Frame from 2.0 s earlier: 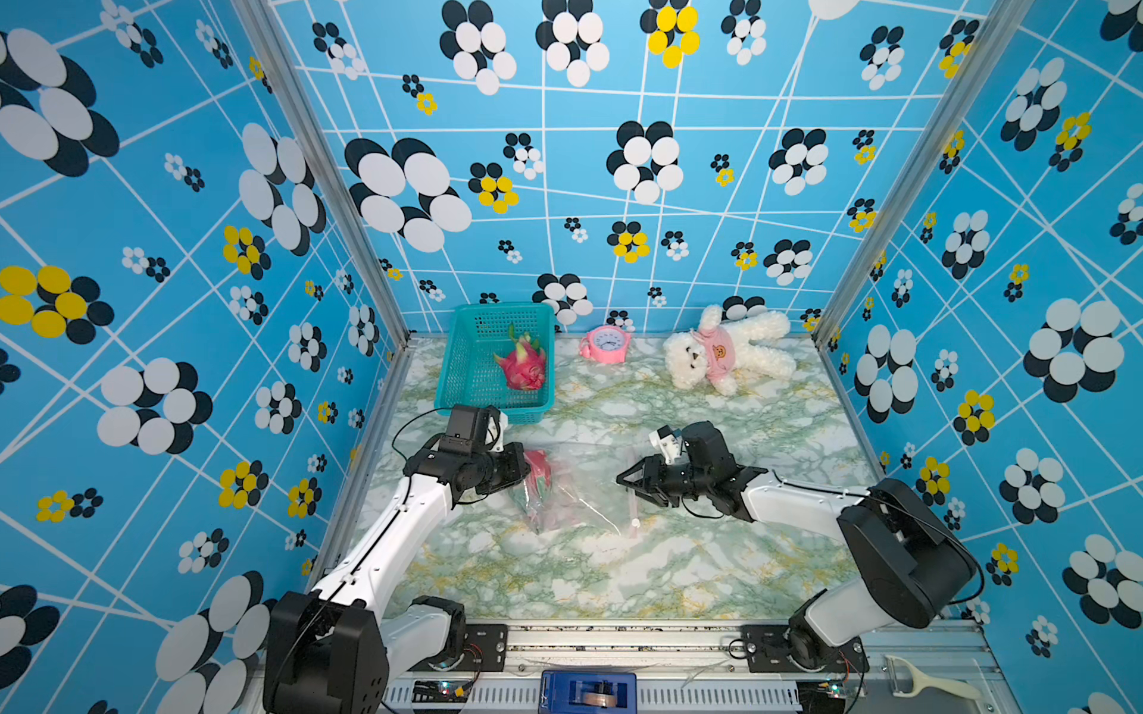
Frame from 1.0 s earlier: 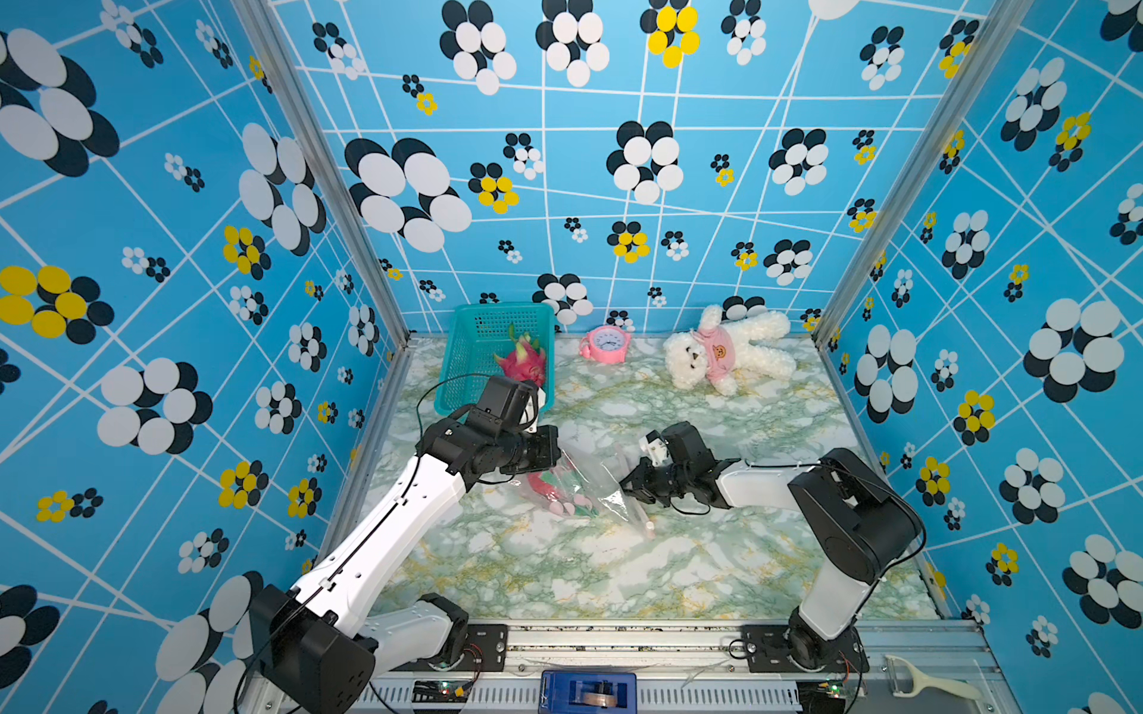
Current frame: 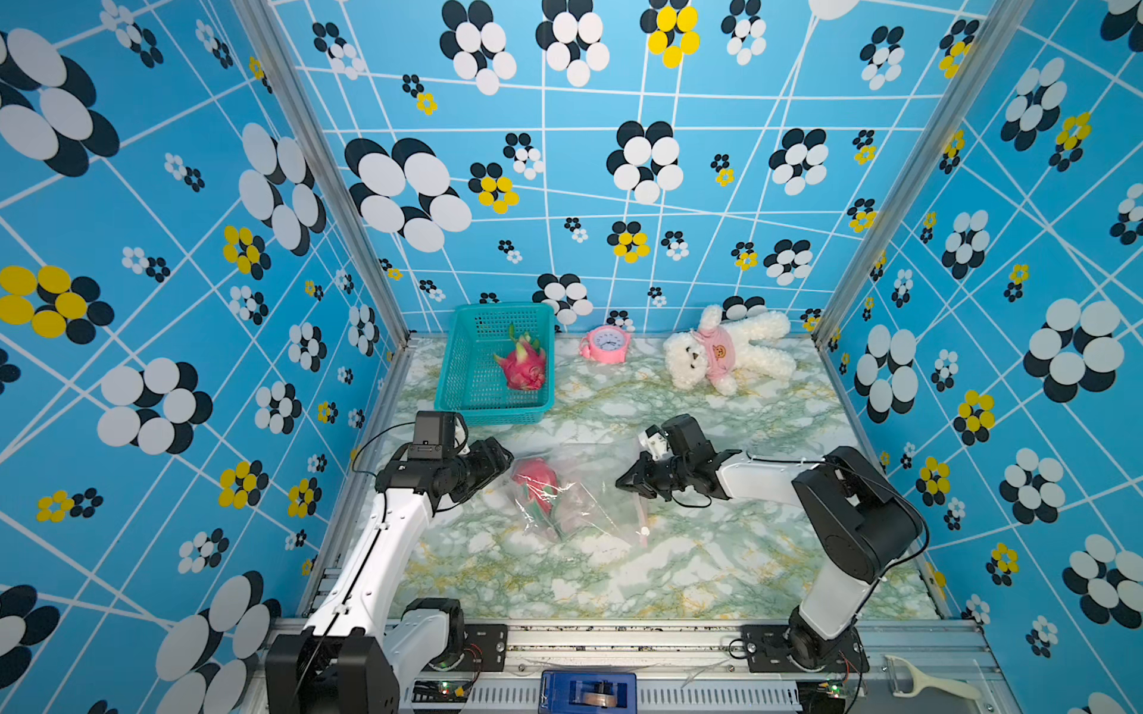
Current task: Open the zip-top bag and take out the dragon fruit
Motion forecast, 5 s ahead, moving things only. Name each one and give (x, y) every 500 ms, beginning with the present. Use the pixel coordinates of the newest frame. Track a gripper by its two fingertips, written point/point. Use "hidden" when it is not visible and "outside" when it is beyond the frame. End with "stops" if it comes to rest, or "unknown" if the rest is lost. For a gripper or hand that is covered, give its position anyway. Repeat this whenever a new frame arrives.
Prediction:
red dragon fruit with green tips: (536, 484) (537, 484) (538, 484) (539, 486) (563, 484) (568, 486) (566, 484) (569, 479) (580, 479) (585, 477) (589, 475)
robot's left gripper: (486, 474)/(511, 454) (487, 482)/(506, 454) (502, 462)/(510, 451) (508, 452)/(508, 452) (532, 430)/(532, 430) (508, 445)/(508, 445) (513, 436)/(513, 436) (524, 412)/(524, 412) (508, 424)/(508, 424) (471, 459)/(488, 448) (519, 423)/(543, 417)
robot's right gripper: (617, 484)/(618, 485) (618, 492)/(620, 493) (620, 494)/(622, 495) (620, 491)/(622, 493) (629, 496)/(631, 497) (616, 487)/(622, 495) (607, 487)/(607, 487) (611, 476)/(612, 476) (625, 460)/(625, 460) (613, 470)/(613, 470) (633, 451)/(645, 456)

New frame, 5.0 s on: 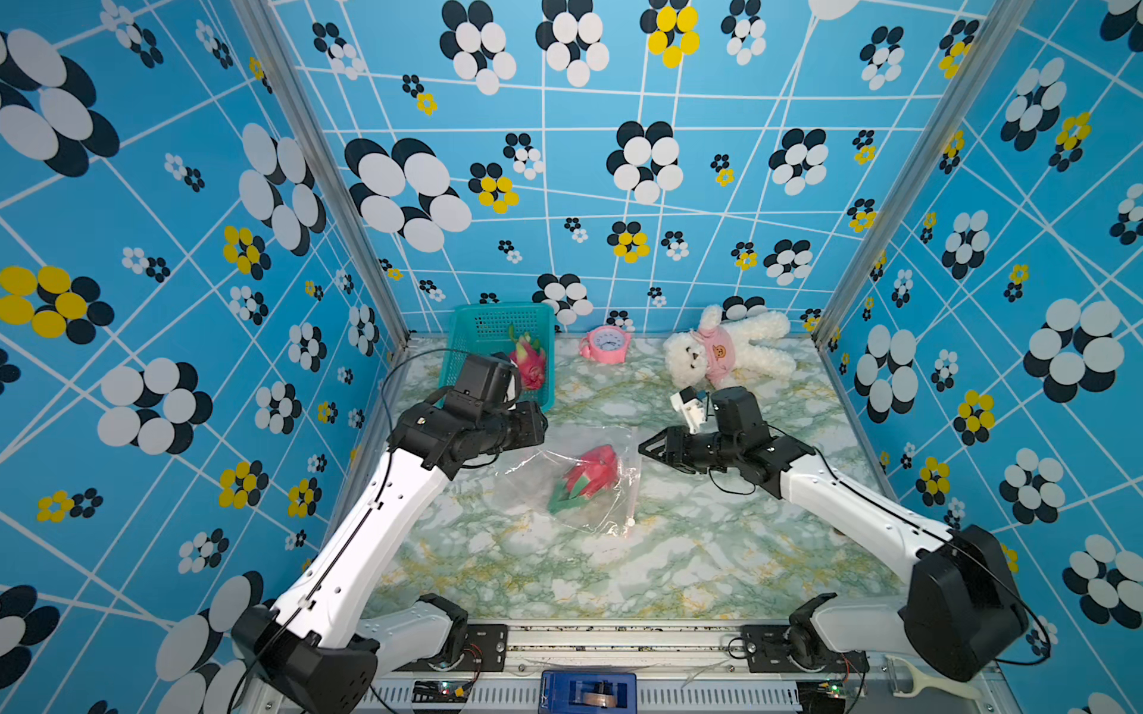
clear zip-top bag: (566, 482) (564, 483) (562, 485) (560, 486) (558, 484) (552, 482) (564, 480) (589, 487) (598, 499) (604, 505) (605, 505)
red dragon fruit with green tips: (589, 475) (589, 475) (588, 475) (586, 475) (583, 473) (575, 471) (591, 464) (620, 464) (637, 477) (647, 484) (648, 484)
teal plastic basket: (498, 359) (498, 359) (498, 359) (498, 359) (498, 359) (498, 359) (498, 359) (497, 355) (499, 371) (500, 380) (500, 382)
pink dragon fruit with yellowish tips: (523, 366) (523, 366) (523, 366) (523, 366) (523, 366) (523, 366) (523, 366) (523, 362) (495, 392) (493, 400) (503, 393)
robot's left gripper: (523, 426)/(547, 421) (547, 445)/(565, 443) (532, 463)/(547, 462) (529, 465)/(544, 463) (534, 462)/(548, 461) (539, 457)/(553, 457) (537, 456)/(551, 455) (536, 458)/(548, 458) (526, 475)/(551, 475) (510, 480)/(544, 471) (522, 512)/(550, 487)
robot's right gripper: (639, 449)/(651, 454) (663, 482)/(676, 483) (637, 477)/(647, 474) (615, 485)/(622, 478) (608, 484)/(615, 476) (600, 479)/(603, 476) (620, 463)/(620, 463) (652, 466)/(652, 466) (672, 476)/(673, 476) (680, 486)/(680, 485) (679, 487)/(680, 487)

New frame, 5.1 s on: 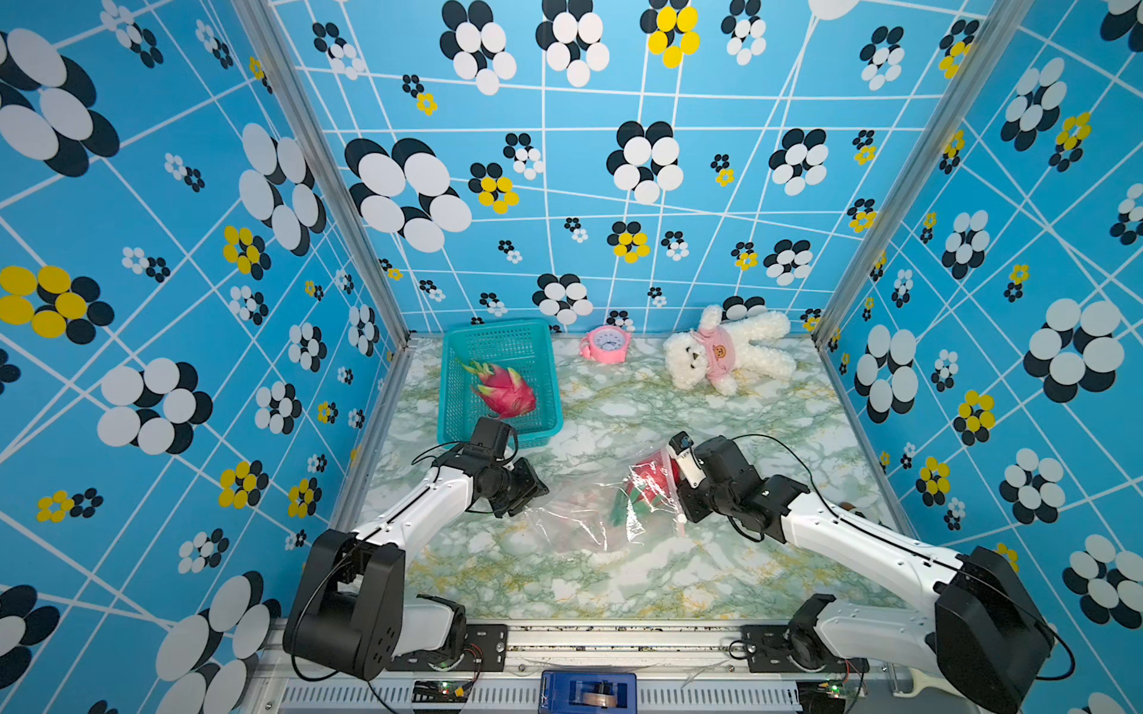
clear zip-top bag: (605, 505) (571, 496) (584, 502) (606, 512) stops
red dragon fruit with green tips: (648, 484) (680, 461) (704, 386) (613, 374) (525, 380) (525, 400) (530, 416) stops
robot's left gripper: (537, 497)/(548, 487) (504, 483)/(504, 483) (518, 483)/(519, 482) (499, 472)/(534, 448) (472, 485)/(509, 459) (456, 486)/(493, 457) (468, 468)/(503, 443) (440, 480)/(481, 457) (424, 462)/(469, 446) (444, 422)/(486, 415) (449, 412)/(492, 410)
robot's right gripper: (679, 487)/(680, 487) (706, 473)/(706, 473) (733, 400)/(734, 400) (642, 385)/(642, 384) (551, 384)/(556, 382) (528, 360)/(546, 353) (645, 353)/(668, 352) (739, 439)/(766, 442) (737, 435)/(763, 434) (740, 432)/(781, 433) (743, 428)/(785, 431)

